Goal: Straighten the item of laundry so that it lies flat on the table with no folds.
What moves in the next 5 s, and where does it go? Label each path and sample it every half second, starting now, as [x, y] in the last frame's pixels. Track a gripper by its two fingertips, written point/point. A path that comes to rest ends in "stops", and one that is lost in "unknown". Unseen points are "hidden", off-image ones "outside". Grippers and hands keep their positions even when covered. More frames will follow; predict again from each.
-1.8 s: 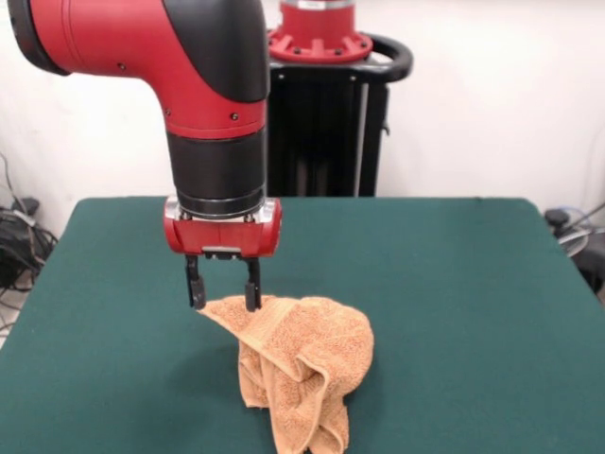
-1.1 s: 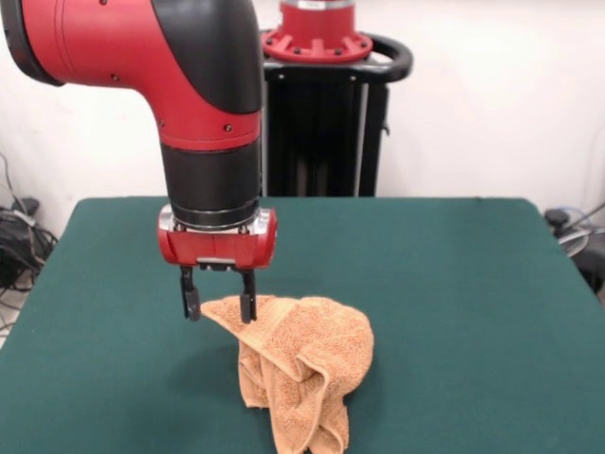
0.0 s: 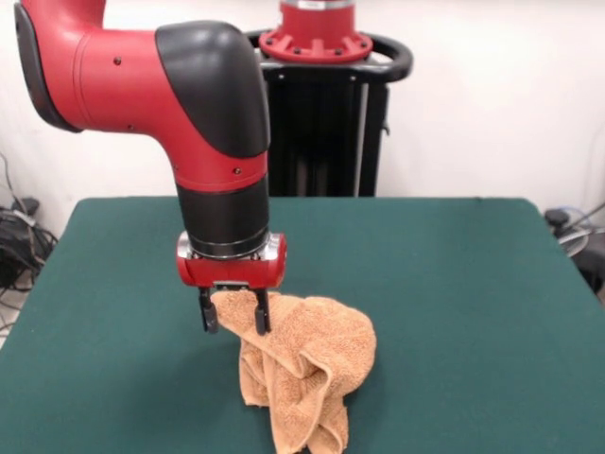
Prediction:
gripper: [261, 330]/[226, 330] [263, 318]/[228, 319] [263, 310]/[228, 311] [263, 310]/[228, 311] [263, 310]/[229, 311] [264, 310]/[229, 311] [246, 310]/[244, 310] [234, 304]/[234, 304] [229, 304]/[229, 304] [248, 304]/[211, 304] [248, 304]/[211, 304]

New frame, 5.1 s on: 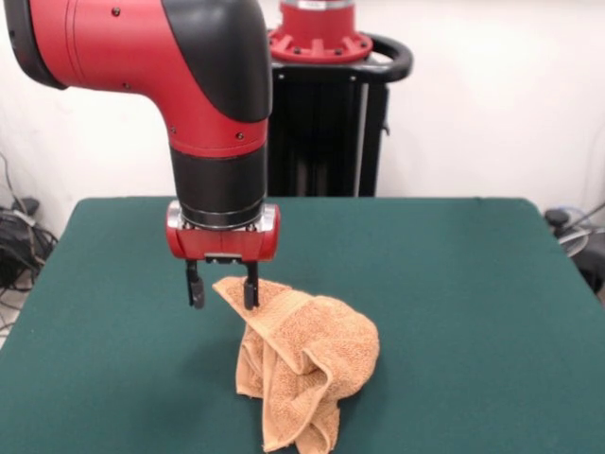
gripper: [248, 304]/[211, 304] [250, 303]/[213, 304] [248, 293]/[212, 293] [248, 291]/[212, 291] [248, 291]/[212, 291] [251, 293]/[215, 294] [257, 298]/[222, 299] [258, 300]/[228, 301] [242, 300]/[242, 300] stops

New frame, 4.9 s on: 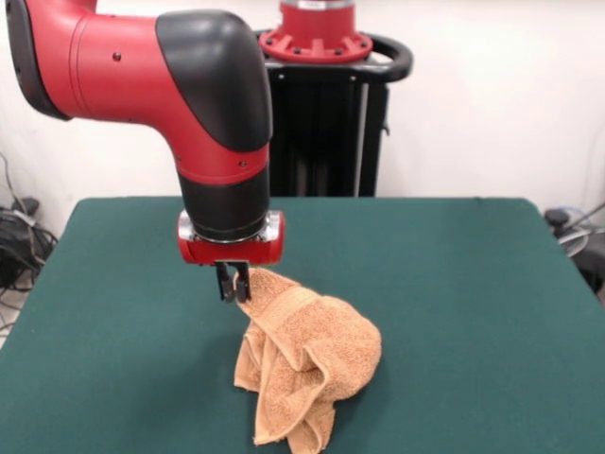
gripper: [241, 299]/[241, 299] [262, 260]/[262, 260] [339, 224]/[339, 224] [370, 196]/[370, 196] [329, 234]/[292, 233] [301, 253]/[265, 251] [284, 268]/[249, 265] [264, 291]/[231, 288] [261, 312]/[229, 309] [263, 322]/[230, 320] [255, 326]/[222, 325]

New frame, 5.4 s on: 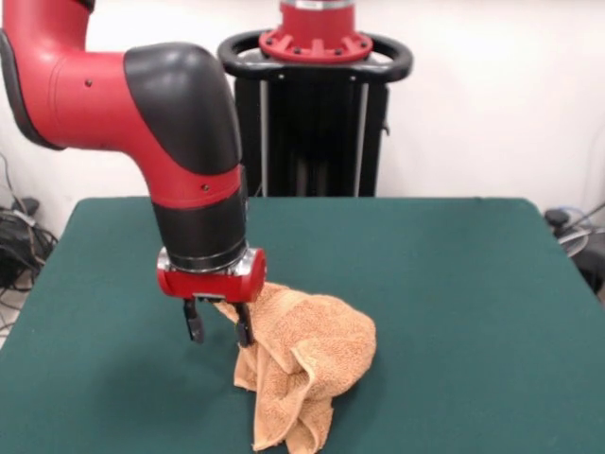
gripper: [245, 342]/[211, 340] [252, 360]/[219, 359] [251, 359]/[217, 358] [247, 332]/[211, 331] [233, 317]/[196, 316] [221, 321]/[183, 319] [228, 307]/[191, 306] [235, 301]/[198, 300] [239, 305]/[203, 305] [245, 330]/[210, 330] [247, 343]/[212, 344]

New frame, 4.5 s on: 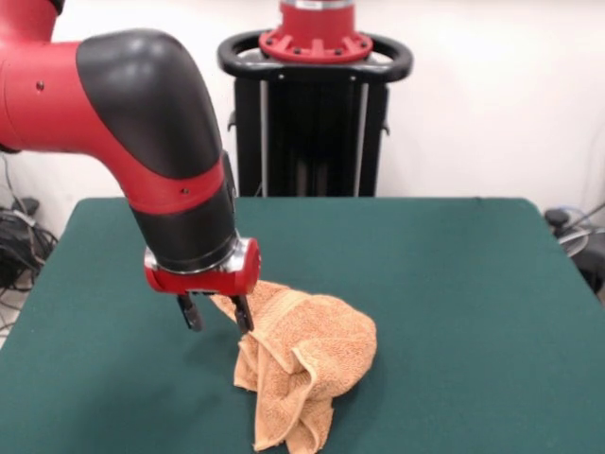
gripper: [244, 329]/[210, 328] [247, 342]/[212, 343] [245, 350]/[209, 351] [234, 351]/[198, 351] [236, 330]/[200, 330] [228, 277]/[192, 277] [229, 277]/[194, 277] [229, 301]/[193, 301] [246, 295]/[210, 297] [266, 279]/[233, 281] [272, 270]/[240, 272]

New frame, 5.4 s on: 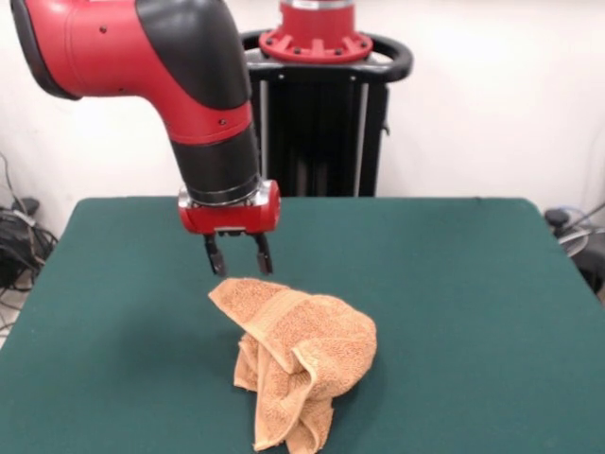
gripper: [266, 270]/[234, 272] [255, 274]/[224, 276] [253, 275]/[223, 277] [256, 282]/[226, 283] [266, 295]/[238, 296] [268, 304]/[240, 306] [265, 304]/[237, 306] [248, 294]/[219, 295] [256, 282]/[226, 283] [266, 281]/[236, 283] [269, 283]/[240, 284]

